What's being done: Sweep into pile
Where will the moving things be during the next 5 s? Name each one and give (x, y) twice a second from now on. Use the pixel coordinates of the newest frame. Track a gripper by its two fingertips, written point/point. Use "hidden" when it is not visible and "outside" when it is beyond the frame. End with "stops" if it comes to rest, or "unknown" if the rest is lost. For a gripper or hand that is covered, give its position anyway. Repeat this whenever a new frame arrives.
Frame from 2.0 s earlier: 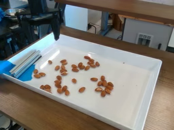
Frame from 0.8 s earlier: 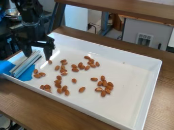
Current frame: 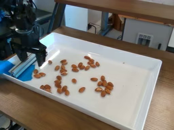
silver aluminum bar: (25, 64) (25, 64) (25, 64) (25, 64) (26, 64) (28, 65) (34, 69) (52, 71) (72, 75) (93, 76) (126, 79)
brown almonds: (75, 76) (75, 76) (75, 76) (75, 76) (75, 76) (75, 76) (76, 76) (79, 76) (86, 78) (99, 78) (120, 80)
black robot gripper: (23, 61)/(40, 66) (18, 63)/(36, 66) (16, 58)/(35, 60) (15, 60)/(33, 64) (16, 66)/(31, 68) (18, 70)/(28, 75) (24, 75)/(35, 79) (44, 78)/(55, 82) (65, 83)/(76, 85) (88, 86)/(99, 86) (122, 88)/(135, 87)

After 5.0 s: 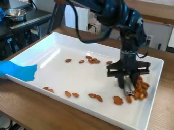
silver aluminum bar: (126, 79) (125, 79) (97, 77) (69, 74) (51, 75) (45, 81) (44, 82) (44, 82) (65, 75) (62, 55) (57, 52)
black robot gripper: (122, 88)/(135, 87) (123, 89)/(135, 86) (98, 86)/(108, 82) (72, 83)/(81, 78) (56, 83)/(64, 78) (50, 89)/(59, 84) (48, 91)/(57, 85) (47, 91)/(56, 85) (67, 83)/(76, 78) (63, 65)/(72, 60) (55, 61)/(66, 58)

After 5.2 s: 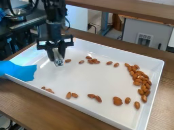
silver aluminum bar: (55, 52) (61, 56) (73, 61) (94, 67) (115, 74) (120, 74) (79, 59) (49, 65) (46, 72) (52, 77) (71, 85)
brown almonds: (122, 81) (122, 81) (122, 81) (125, 81) (127, 82) (129, 82) (129, 82) (129, 82) (129, 82) (129, 82) (131, 84)
black robot gripper: (52, 61)/(63, 59) (56, 65)/(67, 64) (67, 69)/(77, 69) (88, 74)/(98, 75) (107, 81)/(119, 83) (113, 82)/(125, 84) (72, 65)/(83, 67) (42, 70)/(51, 74) (37, 77)/(46, 81) (44, 83)/(53, 87) (62, 92)/(73, 96)

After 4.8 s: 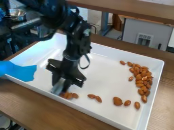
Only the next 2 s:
silver aluminum bar: (62, 82) (84, 91) (108, 101) (117, 95) (122, 91)
brown almonds: (130, 83) (133, 85) (137, 87) (139, 86) (140, 85)
black robot gripper: (54, 87)/(64, 92) (75, 98)/(86, 103) (101, 109)/(116, 108) (114, 106)/(127, 102) (122, 104)/(133, 97)

